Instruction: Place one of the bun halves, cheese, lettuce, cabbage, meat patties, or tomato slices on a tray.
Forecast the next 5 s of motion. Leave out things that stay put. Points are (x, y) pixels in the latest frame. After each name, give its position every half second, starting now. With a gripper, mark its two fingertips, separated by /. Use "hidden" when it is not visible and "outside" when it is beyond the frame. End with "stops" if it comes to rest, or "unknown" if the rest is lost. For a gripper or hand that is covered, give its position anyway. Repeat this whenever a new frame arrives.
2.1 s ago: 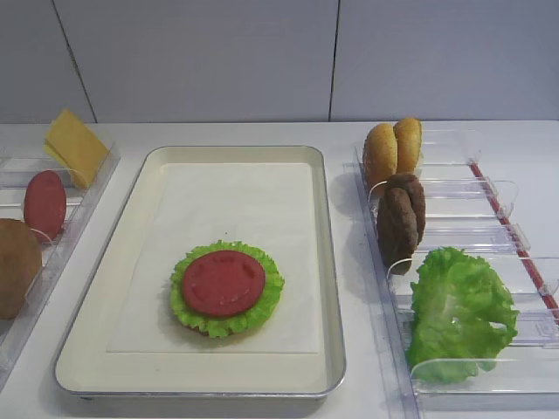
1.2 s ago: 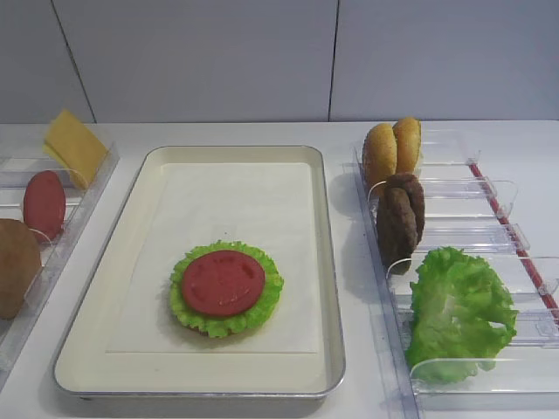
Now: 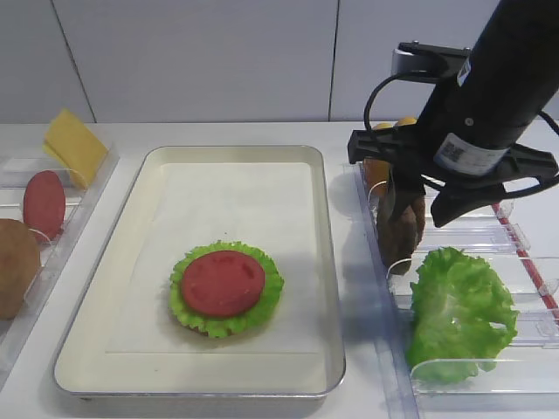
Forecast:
brown meat patty: (397, 229) (397, 229) (397, 229) (396, 228) (401, 211) (364, 209) (287, 228) (210, 247) (202, 249) (203, 256) (211, 259)
robot's right gripper: (384, 219)/(423, 224) (375, 227)/(413, 232) (373, 234)/(404, 238) (381, 236)/(397, 238) (393, 217)/(410, 220) (387, 186)/(405, 190) (294, 185)/(311, 192) (199, 240)/(216, 246) (198, 243)/(214, 249) (199, 250)/(214, 256) (218, 260)/(233, 265)

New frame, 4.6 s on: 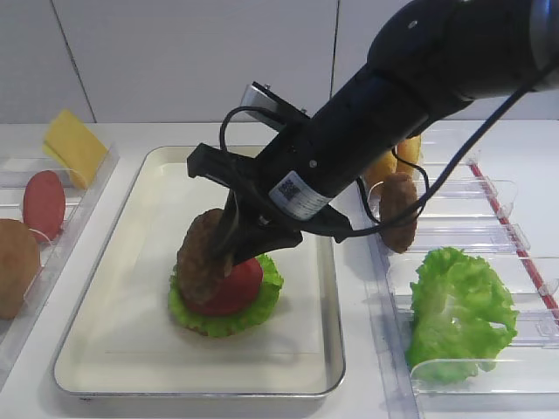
brown meat patty: (204, 257) (212, 259) (221, 264) (228, 271) stops
robot's right gripper: (202, 252)/(216, 258) (219, 260)/(234, 264) (221, 259)/(253, 267) (233, 267)/(267, 274) (240, 249)/(276, 254) (329, 184)/(369, 181) (439, 213)/(488, 208) outside/(350, 56) outside stops

